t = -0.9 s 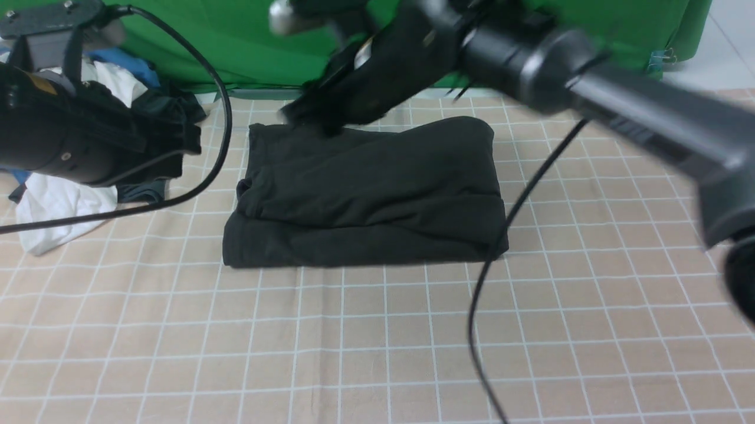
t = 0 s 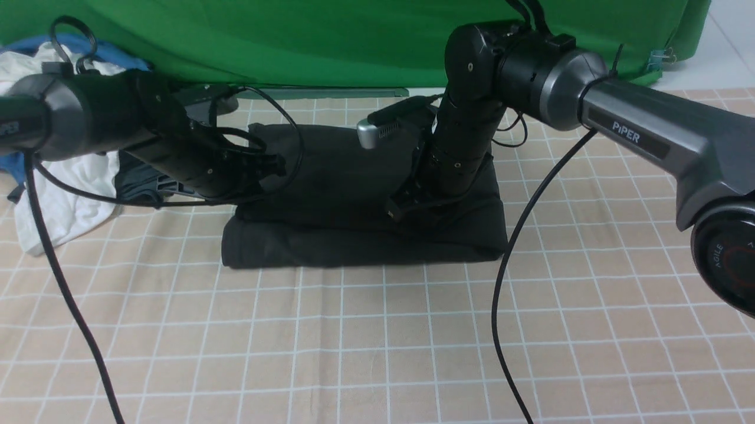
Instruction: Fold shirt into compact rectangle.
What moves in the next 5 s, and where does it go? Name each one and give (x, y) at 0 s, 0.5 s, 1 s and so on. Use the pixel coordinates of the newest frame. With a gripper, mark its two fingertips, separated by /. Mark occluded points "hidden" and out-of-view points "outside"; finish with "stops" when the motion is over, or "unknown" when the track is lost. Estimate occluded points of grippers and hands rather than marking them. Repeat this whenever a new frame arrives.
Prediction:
robot's left gripper: (258, 199)/(260, 199) (225, 166)/(227, 166) (286, 175)/(287, 175) (263, 198)/(265, 197) (199, 178)/(201, 178) (211, 229)/(230, 227) (212, 188)/(215, 188) (112, 233)/(114, 233) (49, 284)/(52, 284) (45, 281)/(47, 282) (40, 282)/(43, 282)
robot's right gripper: (419, 228)/(421, 227) (430, 223)/(432, 221) (454, 205)/(457, 203) (470, 239)/(473, 238) (537, 162)/(540, 161) (527, 188)/(530, 187) (557, 114)/(560, 113) outside outside outside outside

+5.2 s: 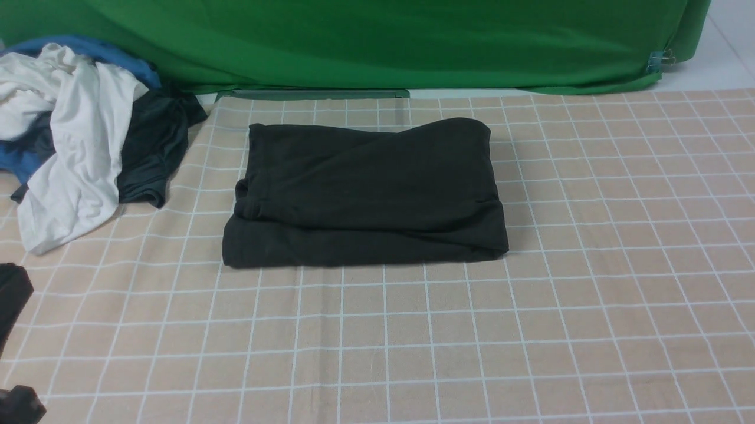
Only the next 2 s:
robot's left gripper: (15, 279)/(17, 280) (26, 355)/(29, 355) stops

